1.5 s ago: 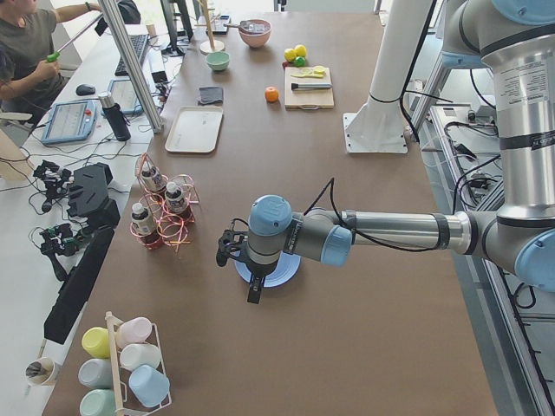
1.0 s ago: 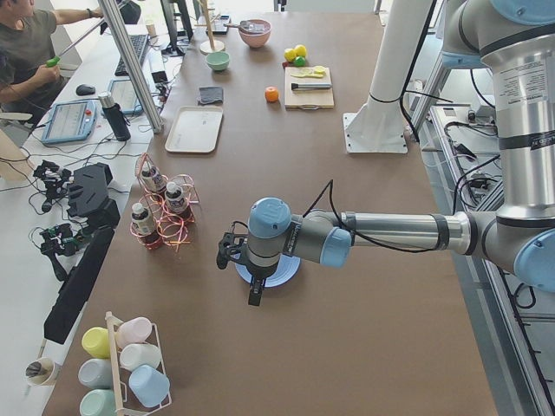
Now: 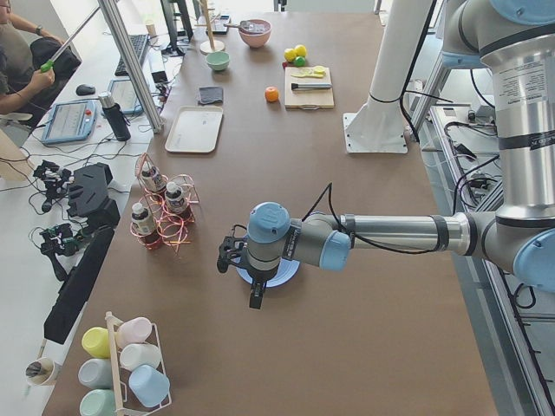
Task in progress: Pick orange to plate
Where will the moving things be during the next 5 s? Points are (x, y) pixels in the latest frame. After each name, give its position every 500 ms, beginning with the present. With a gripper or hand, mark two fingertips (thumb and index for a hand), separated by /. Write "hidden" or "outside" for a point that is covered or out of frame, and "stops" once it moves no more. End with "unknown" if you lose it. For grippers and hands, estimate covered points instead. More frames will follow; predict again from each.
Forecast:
human hand on the left: (48, 69)/(54, 75) (48, 71)/(55, 76) (49, 72)/(55, 78) (49, 72)/(55, 77) (49, 70)/(55, 76) (49, 70)/(55, 75) (49, 69)/(55, 74) (50, 78)/(55, 82) (51, 91)/(55, 95) (52, 101)/(55, 105) (52, 101)/(55, 104)
human hand on the right: (60, 44)/(66, 45) (60, 46)/(66, 47) (61, 47)/(67, 49) (55, 55)/(61, 57) (48, 64)/(55, 66) (60, 61)/(67, 62) (75, 58)/(82, 57) (79, 58)/(86, 57) (78, 60)/(84, 60) stops

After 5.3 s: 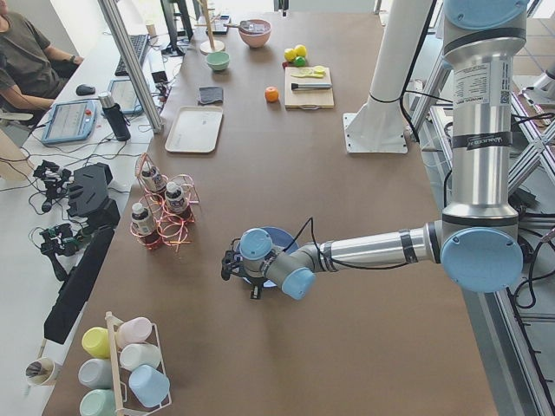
blue plate: (268, 257) (266, 236) (263, 215) (261, 187) (265, 156) (274, 138) (281, 134) (288, 131) stops
robot's left gripper: (259, 292)/(260, 283) (262, 282)/(263, 281) (261, 252)/(262, 251) (263, 208)/(263, 207) (271, 176)/(271, 175) (283, 155)/(283, 154) (296, 146)/(296, 145) (298, 149)/(296, 141) (299, 153)/(295, 135) (298, 152)/(295, 135) (288, 152)/(284, 134)
robot's right gripper: (285, 18)/(281, 11) (284, 18)/(280, 11) (279, 22)/(275, 15) (267, 41)/(265, 34) (267, 68)/(266, 61) (271, 81)/(269, 73) (273, 88)/(271, 79) (271, 93)/(270, 84) (271, 97)/(270, 87) (272, 98)/(271, 89) (269, 100)/(269, 93)

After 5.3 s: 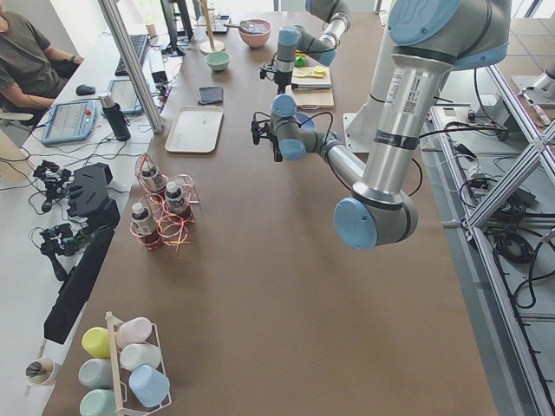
robot's left gripper: (276, 161)/(274, 143) (272, 168)/(271, 149) (272, 169)/(271, 150) (272, 174)/(270, 155) (254, 188)/(253, 170) (234, 223)/(241, 203) (241, 280)/(252, 253) (259, 310)/(268, 279) (255, 305)/(264, 274) stops
robot's right gripper: (279, 113)/(280, 106) (291, 127)/(292, 119) (293, 130)/(294, 122) (293, 126)/(293, 116) (275, 89)/(276, 80) (270, 52)/(268, 44) (277, 27)/(273, 19) (285, 15)/(281, 9) stops

